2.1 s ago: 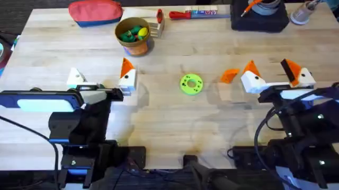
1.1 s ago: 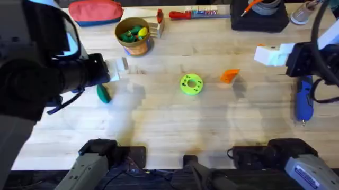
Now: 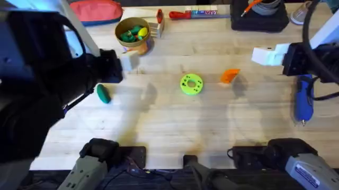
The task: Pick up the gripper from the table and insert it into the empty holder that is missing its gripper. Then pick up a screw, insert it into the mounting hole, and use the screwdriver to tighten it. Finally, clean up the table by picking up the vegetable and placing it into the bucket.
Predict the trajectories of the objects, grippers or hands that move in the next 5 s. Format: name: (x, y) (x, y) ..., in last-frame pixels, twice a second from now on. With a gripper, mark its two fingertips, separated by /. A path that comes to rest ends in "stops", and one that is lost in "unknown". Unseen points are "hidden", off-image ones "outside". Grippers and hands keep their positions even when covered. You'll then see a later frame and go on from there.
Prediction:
left gripper: (79, 50)/(132, 48) (91, 11)/(160, 26) (96, 15)/(162, 32) (108, 31)/(165, 45) (104, 53)/(160, 64) (106, 58)/(158, 66) (110, 61)/(159, 69) (114, 65)/(161, 73) (120, 67)/(165, 79) (140, 72)/(179, 99) (147, 74)/(184, 106)
right gripper: (257, 50)/(293, 51) (257, 50)/(293, 51) (257, 50)/(293, 51) (257, 50)/(293, 51) (257, 50)/(293, 51) (257, 50)/(293, 51) (257, 50)/(293, 51) (257, 50)/(293, 51) (257, 49)/(293, 51) (256, 47)/(291, 49) (236, 63)/(264, 61)

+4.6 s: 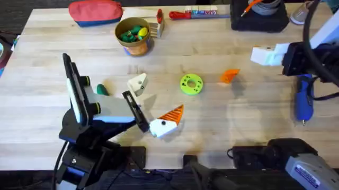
orange gripper finger: (229, 76) (229, 76) (229, 76) (229, 76) (247, 45) (211, 62) (177, 81) (162, 87) (158, 88) (155, 86) (148, 85)
right gripper: (255, 46)/(291, 49) (234, 65)/(260, 62) (226, 73)/(246, 66) (229, 75)/(236, 71) (248, 40)/(251, 43) (211, 60)/(214, 66) (180, 76)/(183, 83) (167, 81)/(171, 89) (164, 81)/(167, 89) (159, 79)/(162, 86) (149, 78)/(152, 85)

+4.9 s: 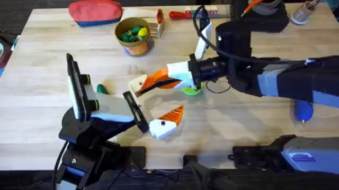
left gripper: (146, 74)/(183, 105) (161, 78)/(180, 98) (167, 81)/(184, 106) stops
right gripper: (150, 79)/(154, 86) (145, 75)/(149, 83) (146, 73)/(162, 84) (174, 49)/(185, 60) (178, 69)/(187, 70) (181, 85)/(189, 79) (182, 85)/(187, 81) (184, 82)/(186, 80) (186, 70)/(188, 68) (170, 64)/(172, 62) (143, 70)/(145, 68)

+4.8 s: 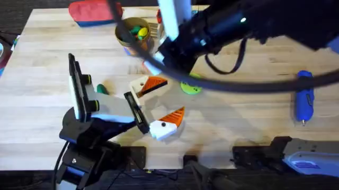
orange gripper finger: (151, 85) (151, 85) (151, 85) hidden hidden (151, 85) (151, 85) (153, 87) (158, 94) (160, 97) (160, 97)
small black screw: hidden hidden hidden hidden hidden hidden (142, 83) (143, 86) (147, 93) (148, 97) (148, 97)
left gripper: (167, 82)/(184, 107) (167, 82)/(184, 107) (167, 82)/(184, 107) (167, 82)/(184, 106) (167, 82)/(184, 106) (167, 82)/(184, 106) (167, 82)/(184, 106) (168, 84)/(182, 103) (173, 89)/(177, 96) (175, 92)/(175, 93) (175, 92)/(175, 93)
right gripper: (144, 65)/(146, 63) (142, 76)/(144, 74) (140, 82)/(143, 81) (140, 84)/(143, 81) (139, 86)/(143, 82) (152, 71)/(163, 62) (189, 63)/(206, 50) (212, 94)/(228, 75) (212, 111)/(221, 81) (220, 88)/(231, 70) (249, 77)/(272, 75)

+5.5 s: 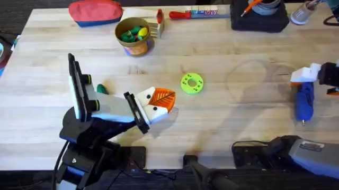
blue electric screwdriver: (304, 97) (304, 97) (303, 97) (300, 90) (298, 67) (264, 43) (230, 19) (174, 31) (151, 38) (149, 41) (147, 42)
right gripper: (290, 84)/(327, 93) (286, 86)/(318, 91) (284, 87)/(314, 93) (292, 79)/(308, 88) (293, 57)/(306, 67) (261, 31)/(273, 36) (230, 5)/(241, 6) (165, 14)/(177, 6) (137, 32)/(145, 18) (135, 36)/(142, 23) (133, 37)/(140, 24)

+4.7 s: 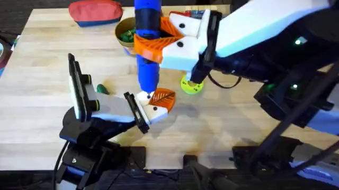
orange gripper finger: (160, 97) (160, 97) (160, 97) (160, 97) (160, 97) (160, 97) (160, 97) (160, 97) (160, 97) (158, 95) (152, 86)
small black screw: (148, 97) (148, 97) (148, 97) (148, 97) (148, 97) (148, 97) (149, 97) (149, 97) (149, 97) (147, 94) (142, 85)
blue electric screwdriver: (148, 40) (146, 43) (144, 46) (145, 43) (147, 40) (146, 43) (146, 34) (194, 32) (230, 51) (230, 61) (230, 61)
left gripper: (175, 92)/(175, 93) (175, 92)/(175, 93) (175, 92)/(175, 93) (175, 92)/(175, 93) (175, 92)/(175, 93) (175, 92)/(175, 93) (175, 92)/(175, 93) (175, 92)/(175, 93) (175, 92)/(175, 93) (174, 91)/(177, 96) (168, 82)/(183, 103)
right gripper: (134, 36)/(141, 23) (132, 37)/(140, 24) (130, 42)/(137, 28) (131, 39)/(139, 25) (132, 35)/(140, 22) (132, 38)/(139, 25) (132, 28)/(139, 13) (186, 34)/(193, 20) (225, 59)/(228, 45) (222, 75)/(227, 44) (217, 57)/(232, 28)

